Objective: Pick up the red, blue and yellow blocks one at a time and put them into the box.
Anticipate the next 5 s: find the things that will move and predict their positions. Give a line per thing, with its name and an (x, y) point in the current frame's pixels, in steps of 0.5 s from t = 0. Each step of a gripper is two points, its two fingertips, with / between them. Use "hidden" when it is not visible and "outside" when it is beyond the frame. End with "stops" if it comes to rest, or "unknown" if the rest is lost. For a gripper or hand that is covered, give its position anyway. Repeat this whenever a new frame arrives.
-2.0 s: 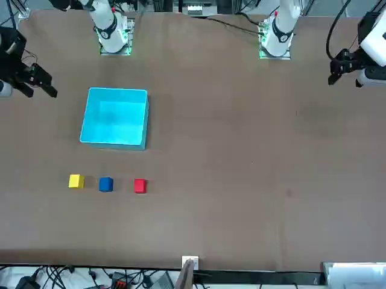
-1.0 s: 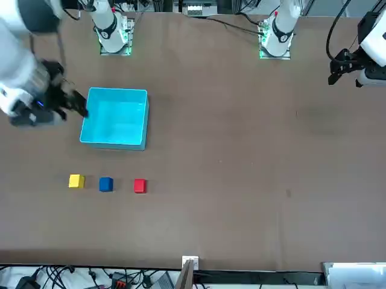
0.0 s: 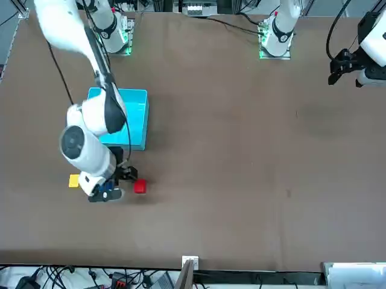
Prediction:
red block: (140, 186) (140, 186) (140, 186) (140, 186) (140, 186) (140, 186) (138, 181) (129, 162) (122, 139) (123, 112) (130, 110)
left gripper: (136, 180)/(118, 182) (147, 184)/(130, 185) (148, 185)/(131, 187) (149, 187)/(132, 188) (149, 186)/(133, 187) (148, 186)/(134, 187) (146, 181)/(132, 182) (137, 161)/(122, 162) (130, 138)/(114, 139) (130, 111)/(115, 112) (138, 108)/(124, 108)

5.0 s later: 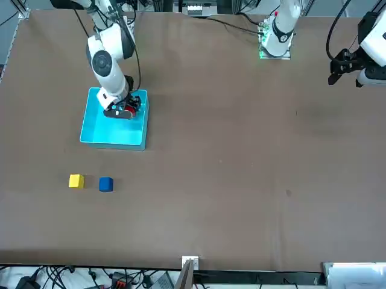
left gripper: (138, 108)/(124, 108) (139, 110)/(125, 110) (142, 109)/(124, 110) (135, 112)/(117, 113) (116, 126)/(97, 128) (108, 154)/(89, 155) (112, 175)/(93, 176) (114, 182)/(96, 183) (114, 183)/(97, 184) (113, 184)/(99, 184) (110, 184)/(95, 185)

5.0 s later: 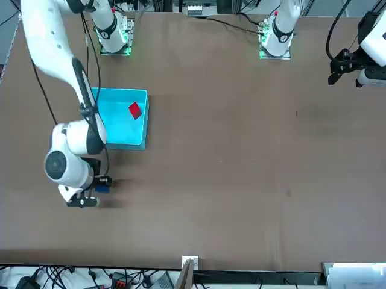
blue block: (103, 185) (95, 154) (96, 123) (104, 116) (108, 112) stops
left gripper: (110, 184)/(95, 185) (103, 154)/(87, 154) (104, 123)/(89, 123) (112, 115)/(98, 114) (115, 111)/(101, 111) (115, 112)/(100, 111) (115, 112)/(98, 112) (107, 129)/(90, 129) (97, 151)/(79, 151) (86, 173)/(68, 173) (84, 180)/(66, 179)

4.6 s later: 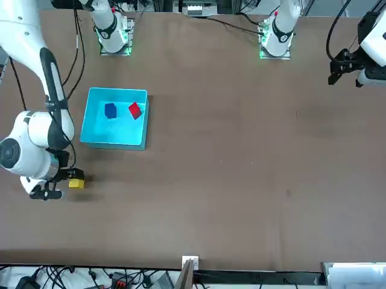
yellow block: (77, 181) (77, 181) (77, 181) (77, 181) (69, 178) (77, 149) (100, 129) (106, 125) (104, 126) (104, 132) (105, 136)
left gripper: (84, 179)/(66, 178) (84, 180)/(67, 179) (84, 181)/(68, 180) (84, 182)/(69, 181) (78, 179)/(61, 177) (86, 150)/(69, 147) (107, 130)/(92, 127) (113, 126)/(99, 123) (112, 128)/(98, 125) (112, 130)/(95, 126) (107, 128)/(88, 126)

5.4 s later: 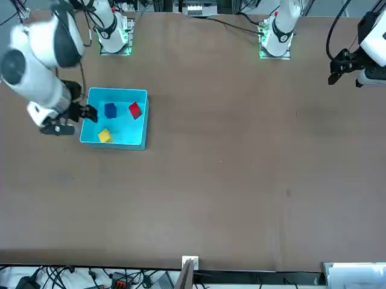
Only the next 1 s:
left gripper: (96, 122)/(77, 121) (79, 110)/(55, 108) (68, 103)/(43, 101)

